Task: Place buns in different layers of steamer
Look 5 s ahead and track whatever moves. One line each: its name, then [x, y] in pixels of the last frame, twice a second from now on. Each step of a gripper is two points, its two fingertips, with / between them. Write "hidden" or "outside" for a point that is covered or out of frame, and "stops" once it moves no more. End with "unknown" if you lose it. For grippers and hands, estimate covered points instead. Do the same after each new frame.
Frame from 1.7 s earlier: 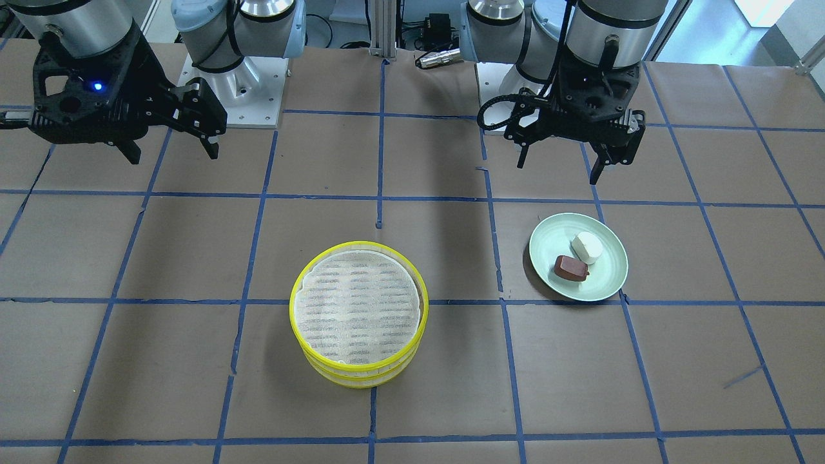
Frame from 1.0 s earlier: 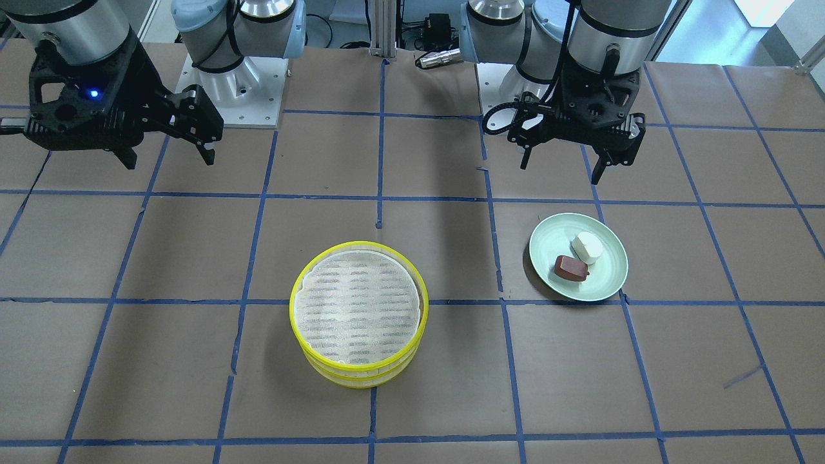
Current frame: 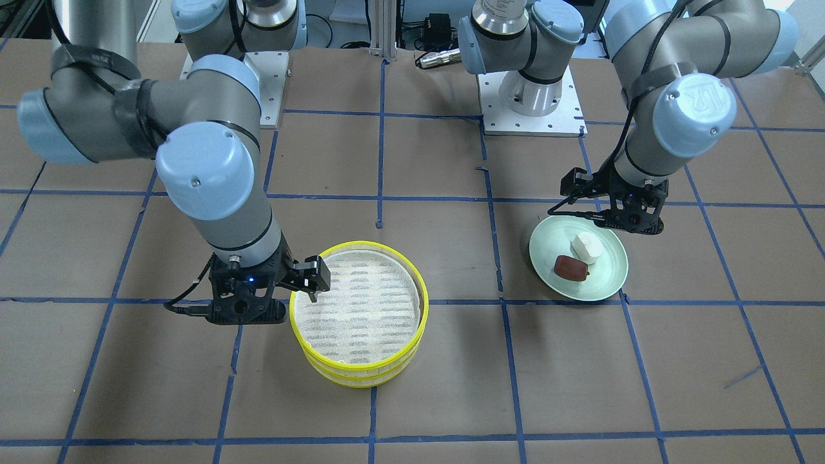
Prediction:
yellow-rimmed steamer layer with white liner: [358, 311] [358, 311] [358, 311] [270, 293] [181, 275] [130, 265] [128, 266] [127, 266] [161, 270] [222, 275] [277, 283]
white bun: [586, 246] hidden hidden hidden hidden hidden hidden [404, 321] hidden hidden hidden
robot's left gripper: [621, 207]/[572, 201] [616, 232]/[570, 226] [607, 246]/[564, 241] [603, 237]/[563, 233] [601, 245]/[584, 244] [606, 240]/[600, 240] [528, 243]/[523, 243] [422, 296]/[417, 296] [394, 298]/[364, 305] [477, 301]/[423, 300] [606, 273]/[554, 265]
robot's right gripper: [310, 294]/[253, 295] [309, 307]/[269, 307] [293, 300]/[288, 299] [233, 264]/[228, 265] [90, 274]/[85, 275] [53, 281]/[48, 282] [54, 282]/[49, 283] [53, 282]/[48, 283] [54, 280]/[49, 282] [94, 275]/[88, 276] [231, 284]/[226, 284]

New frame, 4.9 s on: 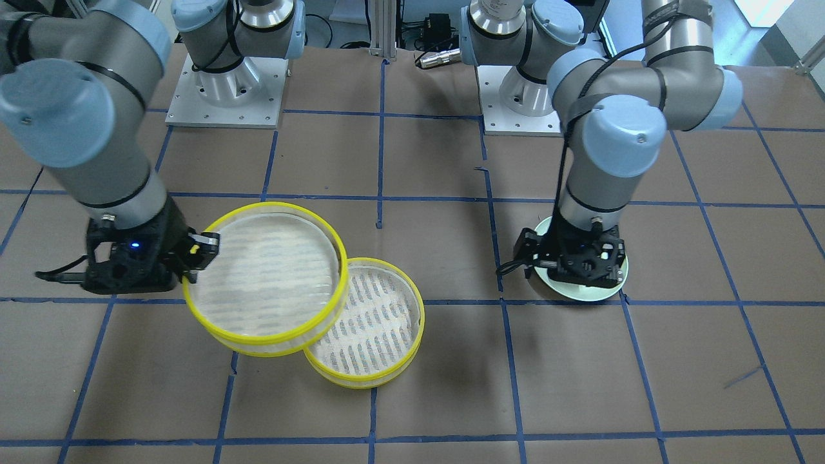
yellow-rimmed steamer layer with white liner: [266, 278] [306, 293] [346, 308] [358, 313] stops
brown bun: hidden hidden [571, 268] [571, 268] [572, 264] [576, 251] [533, 252] [482, 256] [422, 269] [356, 290] [308, 304]
robot's left gripper: [581, 282]/[527, 275] [619, 261]/[572, 253] [606, 264]/[562, 257] [587, 267]/[556, 262] [582, 270]/[575, 269] [582, 248]/[574, 246] [535, 239]/[529, 238] [499, 241]/[493, 240] [402, 272]/[396, 271] [385, 287]/[350, 282] [418, 287]/[362, 277]
robot's right gripper: [192, 277]/[187, 278] [277, 302]/[272, 302] [287, 305]/[282, 305] [292, 306]/[287, 306] [293, 305]/[289, 304] [293, 302]/[289, 302] [295, 300]/[287, 299] [295, 297]/[274, 296] [241, 237]/[200, 237] [230, 154]/[166, 158] [233, 151]/[165, 155]

